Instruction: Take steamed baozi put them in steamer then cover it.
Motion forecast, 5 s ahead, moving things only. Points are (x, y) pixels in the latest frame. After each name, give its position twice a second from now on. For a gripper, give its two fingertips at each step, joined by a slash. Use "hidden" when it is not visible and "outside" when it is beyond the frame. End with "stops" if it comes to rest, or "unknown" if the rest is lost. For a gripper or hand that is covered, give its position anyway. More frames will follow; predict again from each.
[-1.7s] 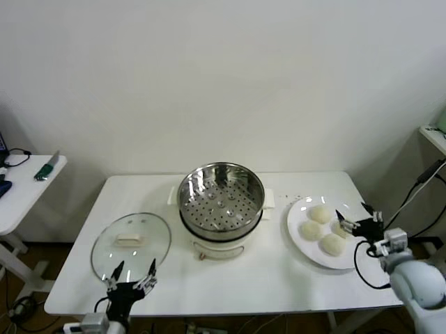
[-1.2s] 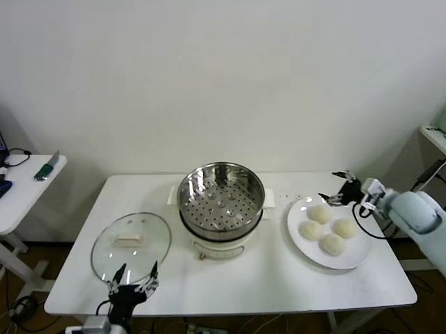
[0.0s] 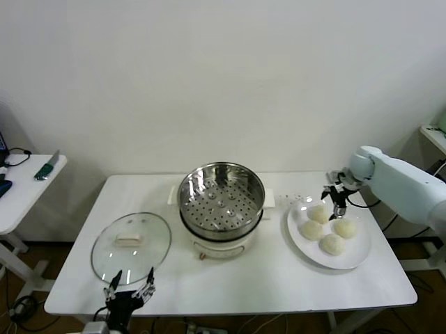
white baozi: (320, 214) (318, 214) (318, 213) (321, 205) (293, 165) (247, 172) (226, 180) (223, 186) stops
robot's left gripper: (120, 269)/(151, 265) (121, 270)/(151, 266) (121, 269)/(151, 266) (121, 269)/(151, 265) (119, 264)/(150, 261) (117, 263)/(149, 259) (118, 264)/(149, 260) (118, 262)/(149, 258) stops
robot's right gripper: (325, 200)/(331, 221) (322, 203)/(329, 223) (321, 204)/(326, 221) (321, 196)/(326, 211) (286, 148)/(298, 164) (226, 161)/(246, 170) (219, 178)/(238, 183) (214, 181)/(235, 187) (217, 172)/(241, 179) (274, 155)/(294, 173) (317, 194)/(329, 217)

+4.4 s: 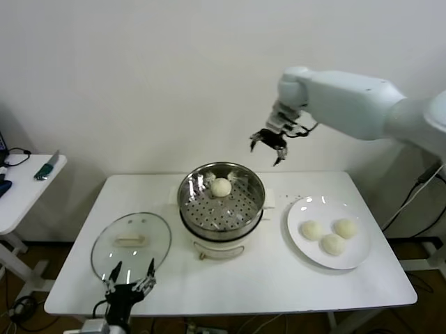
white baozi: (311, 230) (311, 230) (311, 230) (311, 230) (311, 227) (312, 222) (297, 186) (244, 175) (222, 182) (211, 192) (199, 202)
robot's right gripper: (258, 152)/(279, 167) (314, 187)/(326, 210) (317, 210)/(325, 233) (312, 215)/(319, 238) (312, 219)/(317, 240) (312, 217)/(317, 236) (300, 176)/(306, 196) (241, 162)/(248, 184) (208, 180)/(214, 200) (200, 190)/(206, 209) (199, 191)/(205, 211)

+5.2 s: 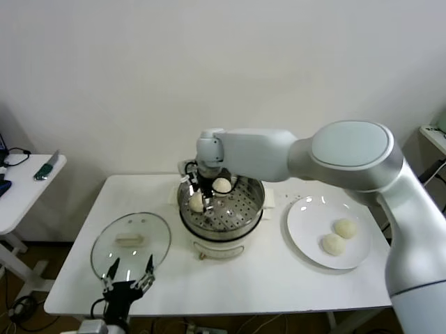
white baozi: (332, 244) (332, 244) (332, 244) (332, 244) (332, 244) (333, 244) (305, 216) (277, 188) (237, 196) (227, 214) (222, 221)
robot's left gripper: (118, 257)/(149, 254) (118, 256)/(150, 253) (116, 254)/(148, 251) (114, 249)/(145, 246) (113, 253)/(145, 250) stops
robot's right gripper: (199, 190)/(207, 212) (223, 180)/(231, 202) (292, 184)/(300, 208) (330, 211)/(338, 235) (333, 226)/(341, 249) (333, 235)/(339, 256) (328, 225)/(335, 243) (290, 170)/(305, 186) (231, 190)/(252, 198) (217, 214)/(238, 219) (213, 220)/(235, 225)

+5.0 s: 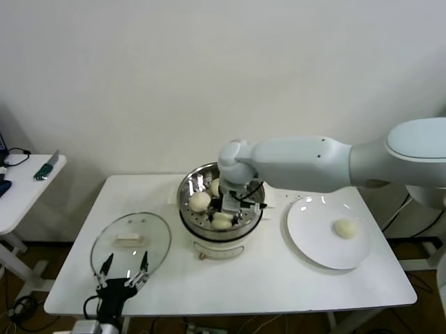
white baozi: (345, 228) (345, 228) (345, 228) (345, 228) (345, 228) (343, 228) (344, 227) (342, 214) (312, 178) (259, 173) (242, 193)
robot's right gripper: (213, 221)/(235, 225) (210, 214)/(237, 220) (259, 172)/(282, 188) (326, 180)/(341, 203) (346, 202)/(357, 224) (345, 214)/(355, 236) (345, 218)/(353, 238) (347, 214)/(354, 231) (315, 169)/(322, 188) (261, 163)/(267, 183) (244, 184)/(250, 203)

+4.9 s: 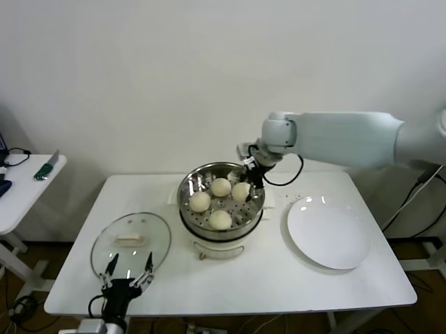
white baozi: (242, 192) (244, 200) stops
robot's left gripper: (117, 253)/(149, 251) (117, 253)/(149, 251) (116, 252)/(148, 250) (115, 250)/(148, 248) (116, 244)/(149, 244) (115, 237)/(147, 240) (111, 231)/(144, 236) (104, 223)/(131, 235) (113, 233)/(126, 248) (120, 231)/(128, 245) (121, 222)/(127, 236)
robot's right gripper: (244, 182)/(250, 201) (246, 191)/(251, 210) (241, 184)/(247, 206) (229, 150)/(226, 175) (266, 125)/(249, 145) (315, 149)/(291, 160) (347, 204)/(320, 209) (356, 241)/(328, 244) (355, 256)/(327, 257) (356, 263)/(328, 263) (358, 265)/(329, 265)

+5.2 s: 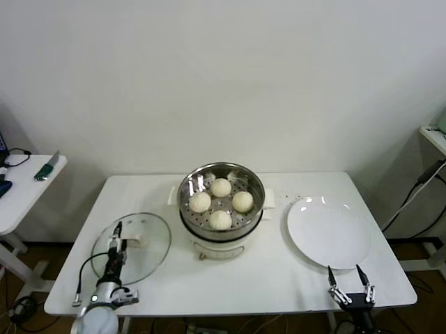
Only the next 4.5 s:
glass lid with white handle: (131, 248) (128, 246) (124, 246) (112, 227) (117, 202) (159, 197) (202, 194) (222, 191) (222, 194) (221, 196)
robot's left gripper: (121, 221)/(126, 236) (124, 226)/(126, 232) (121, 228)/(122, 230) (106, 210)/(107, 211) (104, 184)/(105, 186) (146, 175)/(147, 176) (196, 171)/(196, 173) (217, 168)/(217, 169) (218, 171)/(218, 172) (217, 174)/(217, 176)
robot's right gripper: (357, 266)/(329, 266) (356, 266)/(327, 267) (357, 266)/(328, 267) (357, 267)/(328, 268) (353, 265)/(324, 266) (352, 259)/(322, 261) stops

